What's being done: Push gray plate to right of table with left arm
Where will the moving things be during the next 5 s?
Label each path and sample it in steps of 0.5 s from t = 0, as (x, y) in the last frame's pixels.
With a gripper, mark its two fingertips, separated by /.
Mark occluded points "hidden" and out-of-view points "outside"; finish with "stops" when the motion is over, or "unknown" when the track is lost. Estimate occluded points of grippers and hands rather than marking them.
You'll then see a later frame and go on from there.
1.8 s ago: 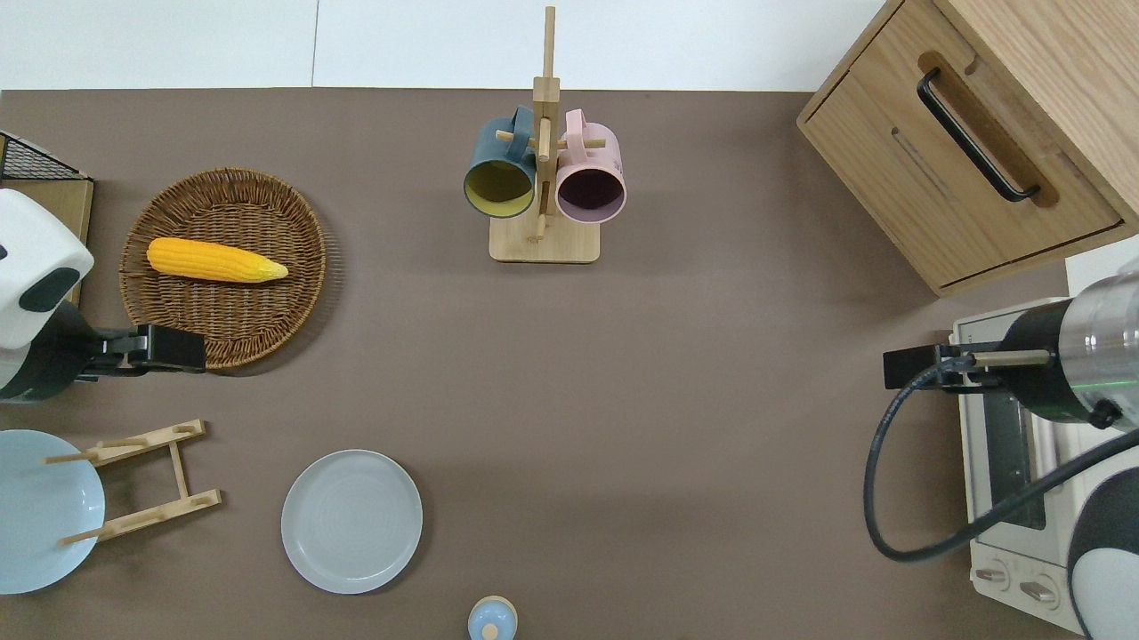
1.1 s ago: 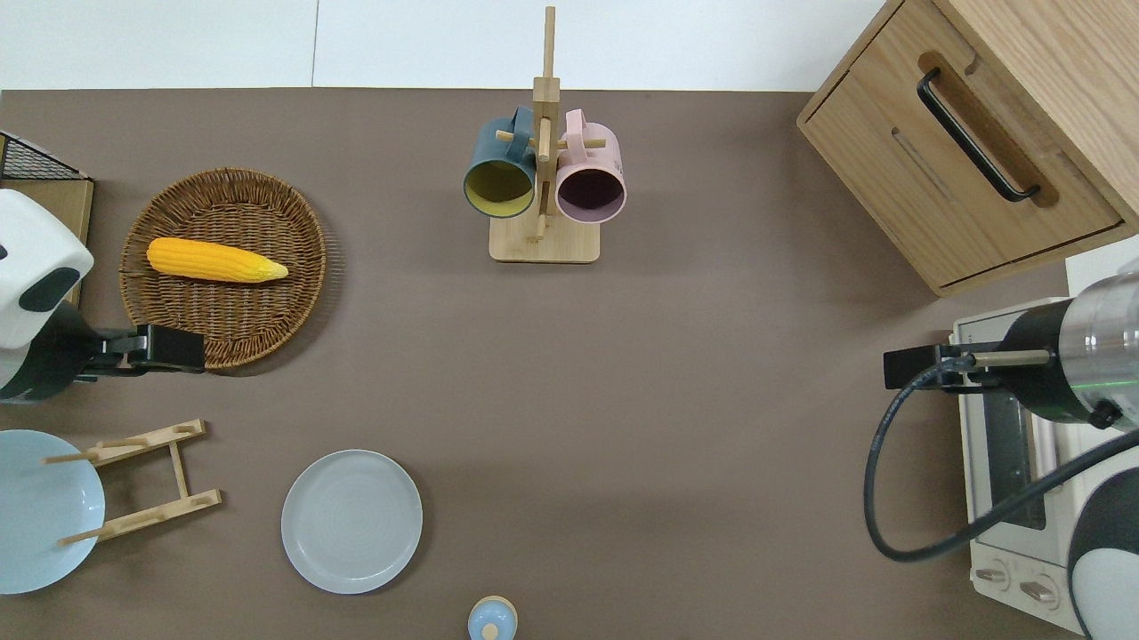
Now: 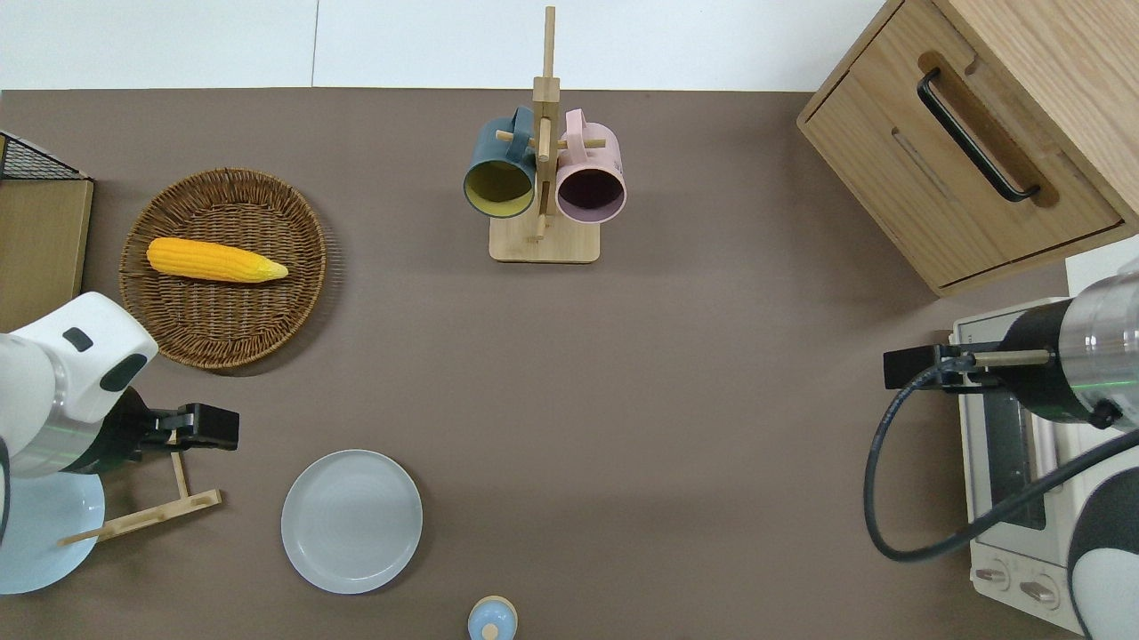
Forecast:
gray plate: (352, 521) (352, 521) (352, 521) (352, 521) (352, 521) (352, 521) (352, 521) (350, 523) (359, 522) (396, 516) (451, 511)
robot's left gripper: (232, 441)/(143, 452) (268, 488)/(191, 503) (281, 506)/(210, 522) (293, 515)/(226, 532) (305, 519)/(243, 536) (314, 528)/(255, 541) (312, 538)/(265, 548) (294, 543)/(288, 544) (294, 543)/(292, 543) (333, 538)/(331, 539) (401, 535)/(399, 536)

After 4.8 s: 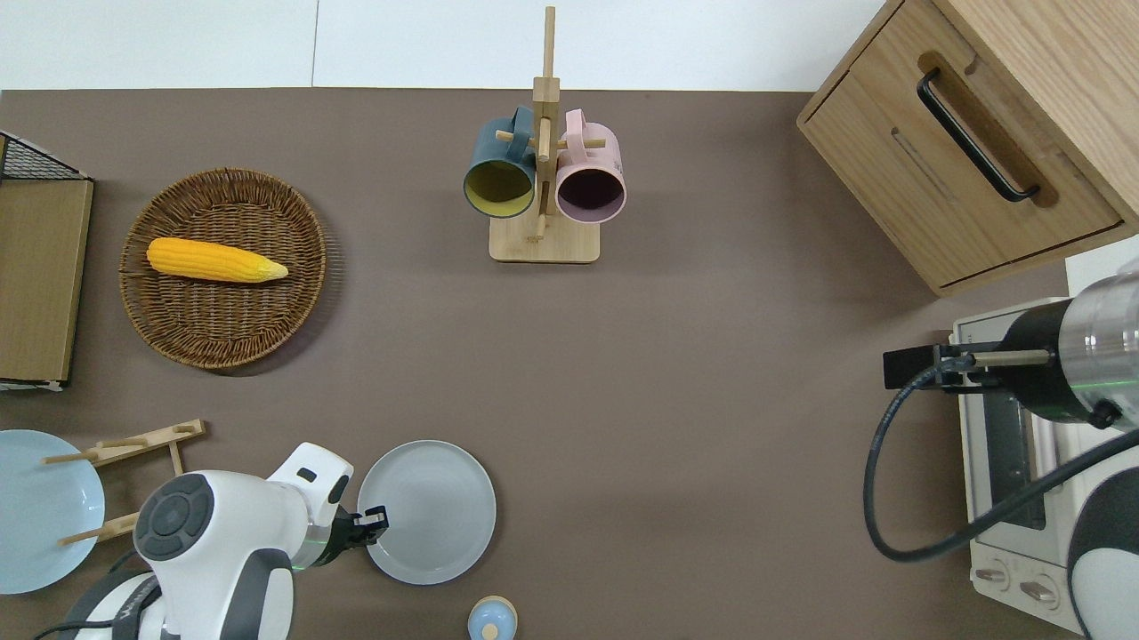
gray plate: (427, 512) (488, 510) (546, 505) (590, 494) (619, 483) (646, 467) (666, 455) stops
robot's left gripper: (370, 537)/(368, 538) (440, 539)/(438, 540) (493, 539)/(491, 540) (542, 526)/(541, 527) (575, 522)/(574, 524) (603, 511)/(601, 512) (621, 491)/(618, 494) (638, 482)/(602, 513) (609, 488)/(556, 529) (443, 424)/(374, 455) (287, 379)/(205, 398)

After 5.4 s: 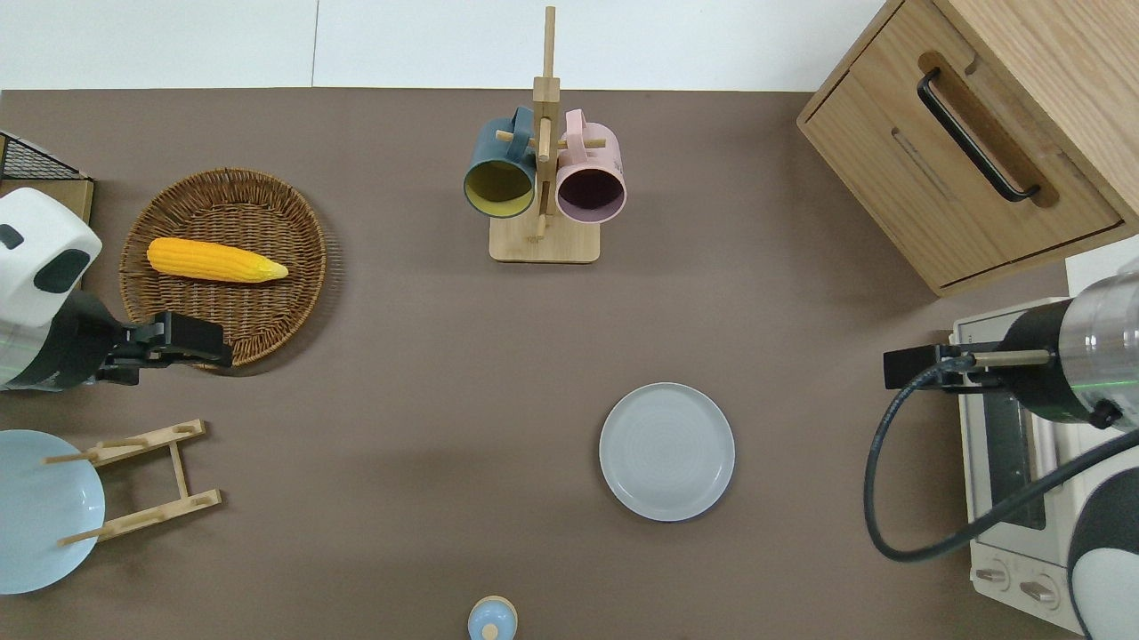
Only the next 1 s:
robot's left gripper: (224, 358)/(137, 375) (188, 341)/(92, 356) (180, 335)/(83, 350)

